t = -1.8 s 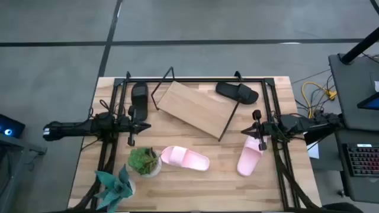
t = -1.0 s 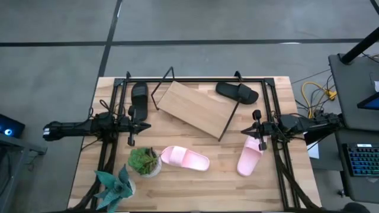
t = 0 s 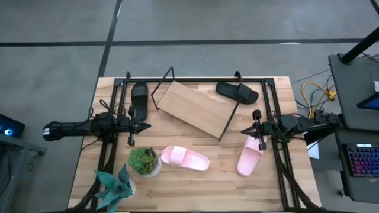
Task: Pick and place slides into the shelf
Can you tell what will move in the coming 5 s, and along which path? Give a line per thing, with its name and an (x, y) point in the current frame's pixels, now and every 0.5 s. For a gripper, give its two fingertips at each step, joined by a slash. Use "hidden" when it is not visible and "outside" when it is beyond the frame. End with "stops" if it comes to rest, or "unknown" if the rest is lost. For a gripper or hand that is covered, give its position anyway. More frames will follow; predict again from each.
robot's left gripper: (151, 127)/(151, 127) (151, 127)/(151, 127) (151, 127)/(151, 127) (151, 127)/(151, 127) (151, 127)/(151, 127) (146, 121)/(146, 121) (146, 116)/(147, 123) stops
robot's right gripper: (241, 132)/(241, 132) (241, 132)/(241, 132) (241, 132)/(241, 132) (241, 132)/(241, 132) (243, 129)/(243, 129) (247, 126)/(246, 124) (242, 127)/(241, 118) (242, 138)/(243, 130) (246, 157)/(249, 149) (249, 158)/(252, 151) (252, 150)/(256, 145)

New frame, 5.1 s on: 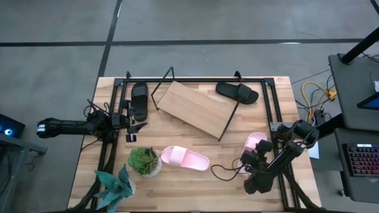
pink slide sandal: (251, 154) (251, 154) (251, 155) (250, 156) (249, 157) (236, 160) (230, 153) (223, 159) (217, 166) (207, 168) (203, 159)
robot's left gripper: (149, 116)/(150, 124) (149, 116)/(150, 124) (149, 117)/(150, 124) (149, 117)/(150, 124) (149, 117)/(150, 124) (150, 117)/(150, 124) (150, 117)/(150, 124) (150, 121)/(150, 129) (149, 125)/(149, 132) (146, 138)/(145, 145) (164, 135)/(161, 144)
robot's right gripper: (253, 149)/(256, 144) (255, 148)/(258, 143) (256, 147)/(259, 143) (259, 147)/(259, 147) (253, 148)/(254, 148) (240, 145)/(240, 145) (233, 137)/(233, 137) (225, 144)/(225, 144) (214, 149)/(214, 149) (199, 156)/(199, 155) (195, 147)/(195, 147)

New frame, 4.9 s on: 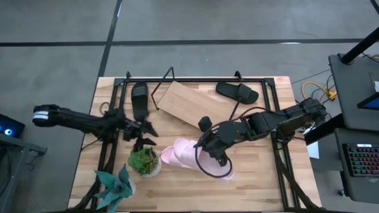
pink slide sandal: (203, 159) (203, 159) (204, 158) (204, 157) (204, 151) (195, 132) (193, 106) (195, 102) (198, 104) (200, 109) (200, 108)
robot's left gripper: (159, 137)/(157, 144) (177, 133)/(174, 144) (182, 144)/(179, 153) (186, 147)/(185, 151) (185, 147)/(185, 147) (180, 133)/(180, 134) (179, 111)/(179, 112) (183, 109)/(183, 109) (184, 112)/(184, 113) (185, 115)/(185, 116) (185, 115)/(185, 116)
robot's right gripper: (195, 147)/(195, 147) (195, 147)/(195, 147) (195, 145)/(195, 145) (195, 145)/(195, 145) (195, 140)/(195, 139) (203, 123)/(203, 116) (208, 117)/(209, 109) (210, 117)/(210, 109) (214, 112)/(214, 103) (214, 107)/(215, 99) (215, 105)/(215, 103)

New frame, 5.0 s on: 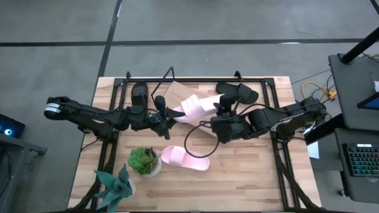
pink slide sandal: (200, 108) (209, 102) (207, 112) (202, 116) (202, 116) (202, 115) (202, 113) (203, 109) (206, 105) (210, 105) (214, 105)
robot's left gripper: (185, 115)/(185, 116) (179, 114)/(180, 123) (180, 114)/(180, 123) (184, 113)/(184, 122) (186, 114)/(186, 123) (188, 113)/(188, 118) (189, 113)/(189, 113) (188, 108)/(188, 108) (197, 103)/(197, 103) (204, 107)/(204, 107) (208, 109)/(208, 109)
robot's right gripper: (215, 105)/(215, 103) (224, 103)/(224, 101) (220, 111)/(220, 109) (215, 114)/(215, 112) (211, 113)/(211, 112) (210, 113)/(210, 112) (211, 112)/(211, 110) (221, 106)/(225, 96) (230, 99)/(236, 90) stops

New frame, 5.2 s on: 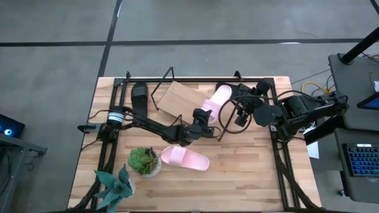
pink slide sandal: (216, 105) (216, 110) (219, 118) stops
robot's left gripper: (211, 111)/(211, 111) (212, 116)/(212, 116) (214, 122)/(214, 122) (215, 122)/(215, 122) (217, 124)/(216, 127) (218, 121)/(217, 129) (219, 124)/(216, 132) (209, 133)/(204, 143) (189, 136)/(186, 149) (179, 140)/(178, 152) (180, 143)/(184, 154)
robot's right gripper: (232, 100)/(237, 90) (233, 100)/(238, 91) (233, 100)/(238, 91) (233, 100)/(238, 91) (233, 100)/(238, 91) (233, 100)/(238, 91) (233, 100)/(238, 91) (232, 101)/(238, 91) (232, 106)/(238, 97) (236, 120)/(242, 111) (234, 124)/(241, 116)

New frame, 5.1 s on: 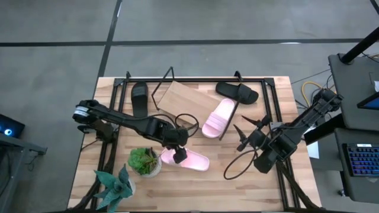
pink slide sandal: (185, 159) (185, 159) (185, 159) (185, 159) (186, 159) (187, 160) (187, 160) (188, 160) (190, 156) (192, 143) (198, 130)
robot's left gripper: (180, 144)/(185, 154) (171, 145)/(177, 154) (169, 147)/(176, 155) (170, 153)/(176, 160) (174, 154)/(179, 160) (177, 155)/(181, 160) (179, 155)/(182, 159) (181, 156)/(181, 156) (185, 155)/(185, 155) (181, 144)/(181, 144) (186, 133)/(186, 133)

